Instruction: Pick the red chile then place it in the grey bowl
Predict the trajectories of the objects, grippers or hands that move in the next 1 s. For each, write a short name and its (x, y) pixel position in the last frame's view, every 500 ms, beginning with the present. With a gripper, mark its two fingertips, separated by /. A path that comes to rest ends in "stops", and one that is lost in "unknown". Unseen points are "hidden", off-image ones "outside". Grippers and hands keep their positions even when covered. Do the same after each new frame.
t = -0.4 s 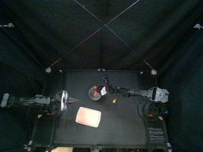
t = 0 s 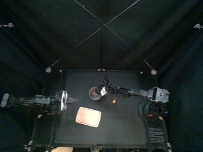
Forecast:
right gripper: (95, 89)/(95, 92) (102, 97)/(102, 103) (121, 102)/(122, 109)

